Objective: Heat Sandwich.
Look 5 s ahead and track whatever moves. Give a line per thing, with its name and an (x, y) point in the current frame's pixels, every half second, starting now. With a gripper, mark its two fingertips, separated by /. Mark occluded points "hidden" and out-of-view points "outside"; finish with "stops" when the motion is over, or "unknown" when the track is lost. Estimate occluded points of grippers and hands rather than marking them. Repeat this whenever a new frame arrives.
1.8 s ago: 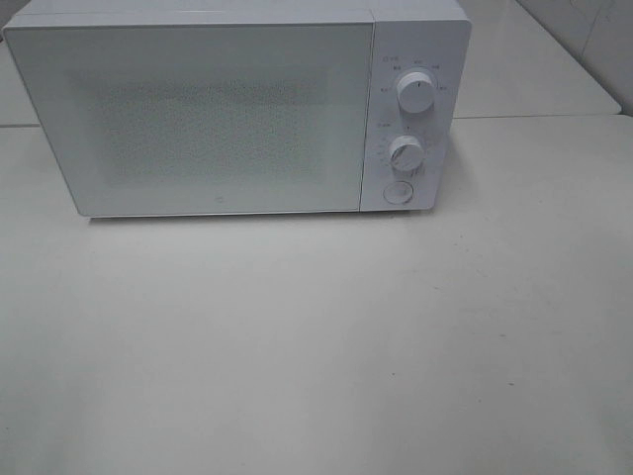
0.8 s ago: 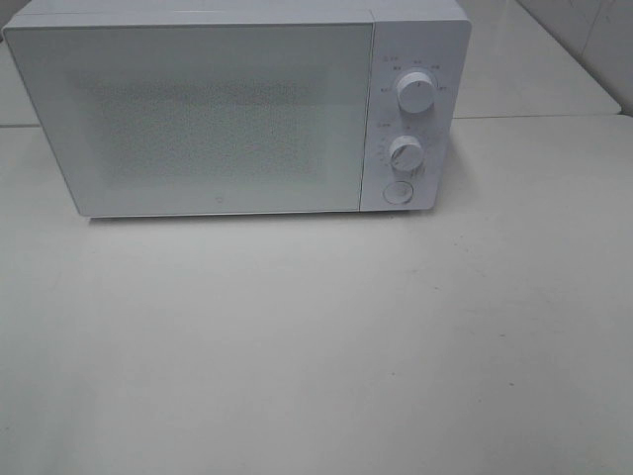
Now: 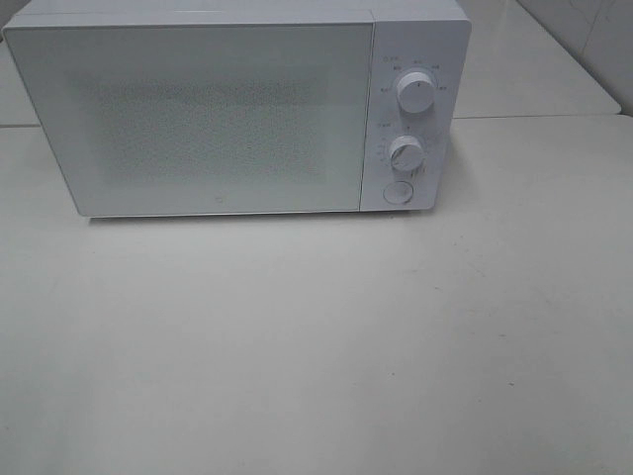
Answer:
black robot gripper: outside outside outside outside outside outside (563, 130)/(569, 124) (498, 166)/(505, 160) (434, 202)/(441, 196) (414, 217)/(419, 211) (422, 219)/(426, 212)

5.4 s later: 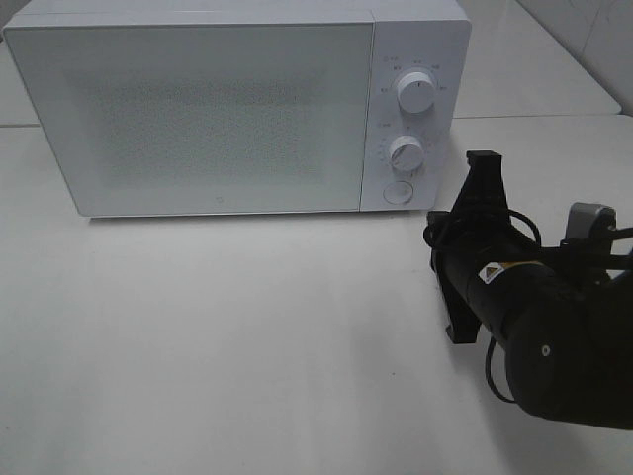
white microwave door: (203, 121) (203, 121) (203, 121) (203, 121) (203, 121) (202, 123) (164, 188) (141, 201) (118, 214) (109, 220) (109, 220)
black robot gripper: (429, 220)/(431, 213) (398, 200)/(399, 194) (398, 196)/(399, 190) (396, 195)/(397, 189) (396, 194)/(397, 188) (395, 193)/(396, 187) (394, 193)/(395, 187) (387, 194)/(388, 187) (380, 195)/(381, 188) (387, 216)/(390, 210) (388, 256)/(394, 248)

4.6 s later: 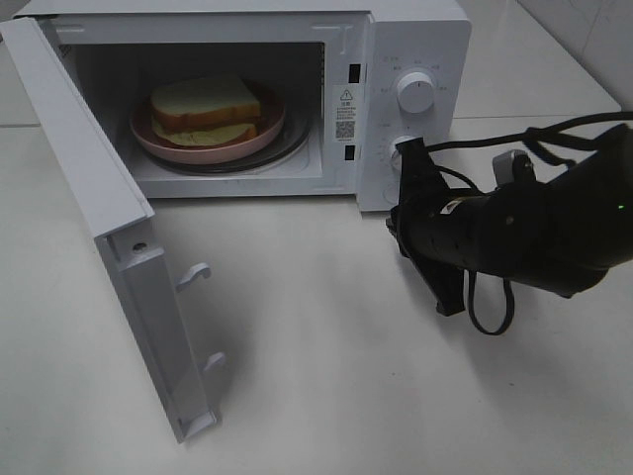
black robot gripper: (390, 224)/(394, 217) (388, 264)/(394, 255) (381, 302)/(387, 296) (422, 286)/(460, 275) (428, 243)/(473, 215) (413, 245)/(454, 211) (391, 234)/(428, 199) (343, 206)/(378, 172) (289, 201)/(320, 162) (255, 196)/(282, 155) (235, 187)/(258, 145)

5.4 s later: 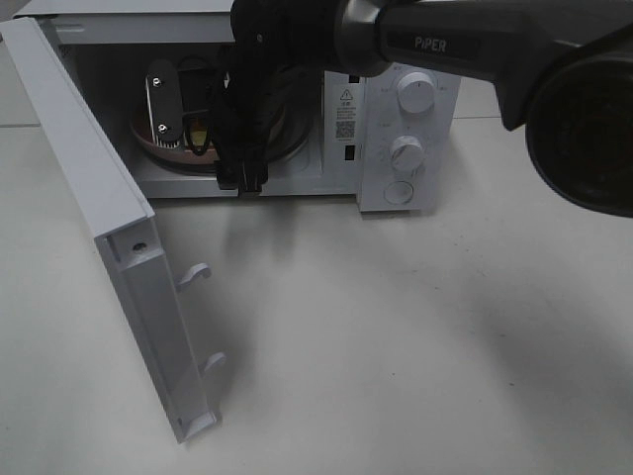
pink plate with sandwich: (208, 121) (208, 121) (208, 121) (216, 123) (220, 126) (218, 132) (221, 140) (227, 144) (236, 148) (265, 163) (309, 182)
black robot gripper: (222, 179)/(241, 138) (218, 178)/(238, 137) (228, 172)/(241, 134) (233, 162)/(240, 140) (239, 158)/(242, 146) (245, 163)/(249, 151) (255, 171)/(260, 160) (268, 179)/(274, 167) (283, 185)/(288, 173) (315, 206)/(319, 194) (362, 233)/(364, 219)

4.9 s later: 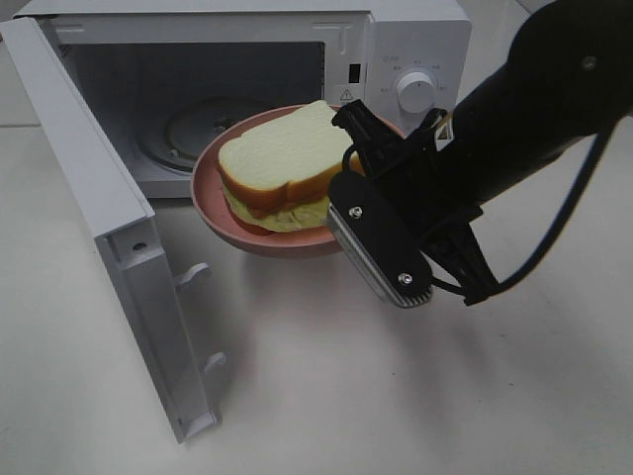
pink plate with sandwich: (300, 179) (342, 187) (401, 207) (485, 226) (564, 222) (631, 210) (631, 196) hidden hidden hidden hidden
black robot gripper: (354, 228)/(357, 215) (401, 262)/(394, 246) (464, 308)/(451, 287) (541, 339)/(527, 314) outside outside outside outside outside outside (621, 289)/(625, 280)

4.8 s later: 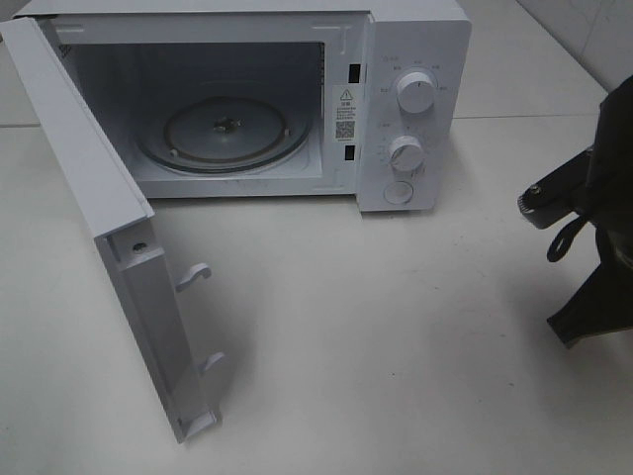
pink plate with sandwich: hidden (631, 319) (631, 325) (631, 325) (631, 329) (631, 334) stops
black robot gripper: (630, 284)/(631, 274) (607, 297)/(615, 288) (596, 308)/(605, 299) (591, 311)/(601, 302) (586, 317)/(596, 308) (581, 323)/(591, 315) (574, 332)/(594, 313) (561, 331)/(605, 305) (571, 315)/(624, 294) outside outside

